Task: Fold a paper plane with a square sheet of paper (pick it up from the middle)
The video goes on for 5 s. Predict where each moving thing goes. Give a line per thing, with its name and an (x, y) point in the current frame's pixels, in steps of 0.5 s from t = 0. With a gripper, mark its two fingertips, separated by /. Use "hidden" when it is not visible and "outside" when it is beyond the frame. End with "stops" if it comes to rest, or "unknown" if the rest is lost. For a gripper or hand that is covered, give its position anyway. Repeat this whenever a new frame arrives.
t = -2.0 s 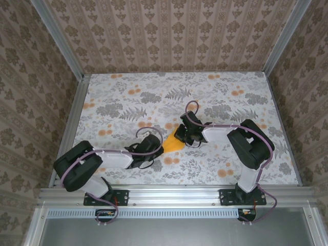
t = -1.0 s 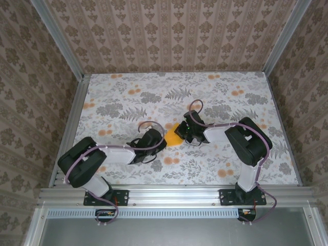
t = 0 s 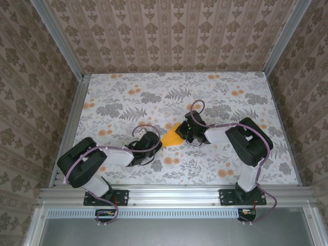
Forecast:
orange folded paper: (176, 135) (176, 135) (176, 135) (176, 135) (176, 135) (176, 136) (175, 131) (173, 121) (172, 118) (172, 117) (169, 119)
robot's left gripper: (158, 142)/(158, 142) (154, 146)/(154, 146) (143, 142)/(146, 140) (154, 137)/(160, 135) (161, 134)/(167, 133) (159, 133)/(165, 132) (151, 135)/(159, 131) (149, 127)/(160, 122) (162, 124)/(168, 121) (164, 119)/(167, 117) (165, 117)/(165, 117)
robot's right gripper: (177, 132)/(177, 132) (177, 132)/(177, 132) (175, 128)/(179, 131) (181, 124)/(189, 128) (179, 129)/(185, 133) (175, 129)/(179, 132) (174, 127)/(174, 128) (174, 116)/(174, 116) (172, 110)/(172, 110) stops

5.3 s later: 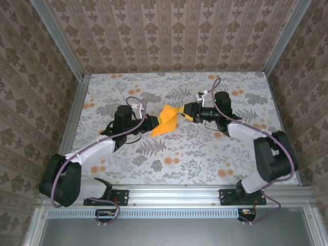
orange folded paper: (167, 120) (142, 118) (146, 123) (150, 127) (152, 130) (153, 130) (157, 132) (165, 135) (172, 138) stops
robot's left gripper: (160, 121)/(160, 121) (142, 120)/(143, 120) (142, 125)/(142, 126) (154, 130)/(162, 133) (145, 124)/(157, 123) (124, 135)/(135, 129) (124, 136)/(135, 130) (129, 137)/(140, 132) (160, 131)/(164, 130) (165, 131)/(167, 130) (165, 131)/(168, 130)
robot's right gripper: (179, 111)/(181, 114) (194, 112)/(204, 116) (201, 114)/(212, 118) (204, 115)/(216, 120) (183, 123)/(194, 125) (148, 136)/(154, 135) (152, 138)/(158, 136) (162, 142)/(167, 141) (170, 145)/(174, 145) (172, 141)/(175, 140) (175, 141)/(178, 141)

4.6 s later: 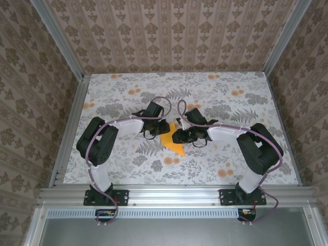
robot's left gripper: (165, 131)/(168, 130) (165, 131)/(168, 130) (158, 138)/(164, 135) (162, 142)/(167, 139) (164, 142)/(169, 139) (164, 144)/(169, 141) (165, 143)/(170, 141) (166, 143)/(169, 140) (168, 141)/(168, 141) (162, 140)/(162, 140) (160, 138)/(160, 138)
robot's right gripper: (173, 140)/(176, 140) (176, 141)/(178, 141) (178, 141)/(180, 141) (178, 140)/(181, 140) (178, 139)/(181, 140) (179, 139)/(181, 139) (179, 139)/(181, 139) (179, 139)/(181, 139) (177, 138)/(182, 139) (176, 135)/(182, 132) (169, 142)/(174, 136)

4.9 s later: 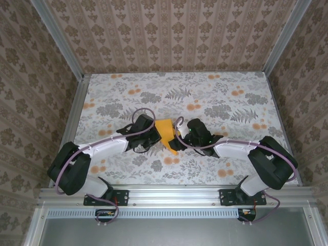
orange folded paper: (166, 134) (172, 133) (173, 133) (173, 132) (173, 132) (173, 132) (173, 134) stops
robot's left gripper: (159, 138)/(159, 138) (168, 136)/(168, 136) (169, 135)/(169, 135) (169, 135)/(169, 135) (166, 134)/(169, 132) (154, 132)/(161, 127) (158, 131)/(164, 128) (164, 132)/(167, 130) (166, 133)/(169, 132) (168, 133)/(171, 132) (169, 134)/(172, 133)
robot's right gripper: (169, 142)/(174, 136) (173, 146)/(179, 141) (172, 146)/(178, 141) (172, 142)/(176, 137) (174, 139)/(174, 139) (174, 135)/(174, 135) (174, 136)/(174, 136) (173, 139)/(173, 139) (175, 139)/(175, 139) stops

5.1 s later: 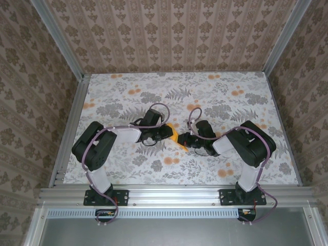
robot's left gripper: (169, 135)/(172, 134) (170, 135)/(172, 134) (170, 135)/(172, 134) (170, 135)/(172, 134) (170, 134)/(174, 132) (174, 131)/(179, 129) (177, 135)/(181, 134) (177, 137)/(180, 136) stops
robot's right gripper: (176, 140)/(176, 140) (176, 140)/(176, 140) (177, 139)/(179, 140) (180, 145)/(182, 145) (183, 144)/(183, 144) (183, 143)/(184, 143) (184, 143)/(184, 143) (184, 143)/(184, 143) (184, 143)/(184, 143) (185, 145)/(186, 145) (186, 145)/(187, 146)

